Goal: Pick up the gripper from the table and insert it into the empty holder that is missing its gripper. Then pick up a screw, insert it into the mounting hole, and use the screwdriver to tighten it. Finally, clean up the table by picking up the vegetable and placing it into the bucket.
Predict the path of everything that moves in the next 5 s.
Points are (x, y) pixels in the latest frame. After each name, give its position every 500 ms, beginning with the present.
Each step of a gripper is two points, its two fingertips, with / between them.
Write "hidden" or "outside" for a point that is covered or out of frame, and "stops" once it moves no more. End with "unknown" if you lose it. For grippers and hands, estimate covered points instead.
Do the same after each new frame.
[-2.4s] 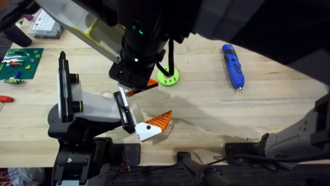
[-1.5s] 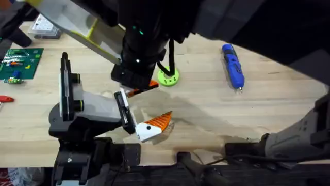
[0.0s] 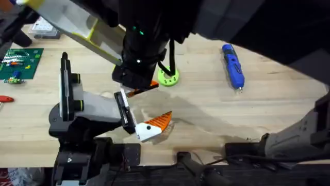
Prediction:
left gripper: (159, 85)/(172, 111) (159, 85)/(172, 111) (159, 85)/(172, 111) (159, 85)/(172, 111) (159, 85)/(172, 111) (159, 85)/(172, 111) (159, 85)/(172, 111) (159, 85)/(172, 111) (159, 85)/(172, 111) (160, 87)/(170, 108) (164, 96)/(165, 98)
right gripper: (131, 85)/(130, 82) (131, 85)/(130, 82) (131, 85)/(130, 82) (132, 86)/(131, 83) (132, 87)/(131, 84) (133, 87)/(131, 84) (133, 87)/(131, 84) (133, 88)/(131, 84) (132, 92)/(134, 80) (138, 104)/(148, 72) (157, 106)/(173, 71)

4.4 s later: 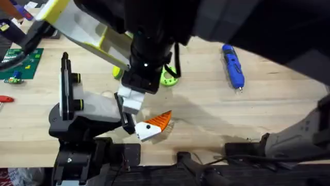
blue electric screwdriver: (234, 67) (234, 67) (234, 67) (234, 67) (234, 67) (234, 67) (234, 67) (234, 67) (234, 67) (233, 46) (233, 24)
left gripper: (159, 85)/(172, 110) (164, 96)/(165, 98) stops
right gripper: (134, 103)/(143, 72) (156, 109)/(171, 72) (158, 96)/(178, 65) (188, 63)/(213, 43) (224, 43)/(251, 36) (233, 49)/(256, 47) (221, 56)/(241, 53) (219, 63)/(238, 60) (220, 65)/(236, 61) outside outside

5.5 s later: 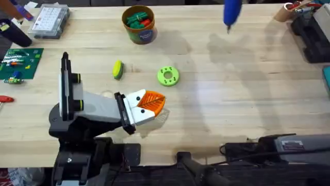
blue electric screwdriver: (233, 3) (200, 1) (172, 1) (166, 2) (157, 18) (148, 26) (139, 30) (132, 34) (124, 36) (120, 39) (120, 41)
right gripper: outside outside outside outside outside outside (124, 6)/(130, 0) (119, 18)/(128, 1) (110, 30)/(120, 5) (107, 38)/(115, 11) (110, 46)/(116, 18)

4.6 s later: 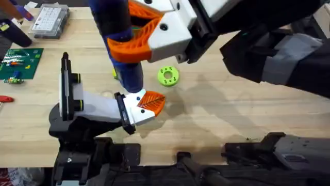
blue electric screwdriver: (120, 39) (120, 42) (118, 46) (118, 49) (119, 50) (120, 52) (119, 52) (119, 53) (118, 51) (123, 36) (147, 21)
right gripper: (107, 40)/(114, 12) (111, 47)/(116, 19) (110, 54)/(114, 26) (110, 57)/(114, 30) (112, 59)/(115, 32) (113, 61)/(117, 34) (112, 61)/(115, 35) (111, 61)/(114, 36) (111, 61)/(114, 34) (106, 25)/(113, 13) (126, 1)/(136, 0)

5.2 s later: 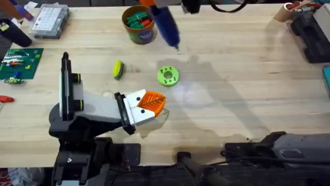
blue electric screwdriver: (162, 17) (195, 33) (212, 46) (213, 49) (209, 51) stops
small black screw: (138, 98) (138, 98) (137, 97) (136, 93) (131, 83) (128, 80) (120, 74) (118, 73) (115, 72) (112, 71) (104, 70)
left gripper: (165, 97)/(166, 98) (165, 96)/(165, 98) (164, 94)/(165, 96) (162, 90)/(166, 99) (157, 81)/(171, 108) (154, 78)/(170, 103) (146, 67)/(166, 91) (144, 66)/(164, 89) (140, 64)/(162, 85) (137, 63)/(159, 81) (126, 58)/(151, 71)
right gripper: (141, 1)/(152, 0) (183, 34)/(190, 22) (200, 47)/(207, 38) (200, 56)/(208, 39) (197, 67)/(209, 36) (192, 55)/(206, 25) (186, 43)/(203, 15) (187, 42)/(205, 13) (196, 41)/(218, 9) (205, 40)/(230, 6) (222, 44)/(255, 20)

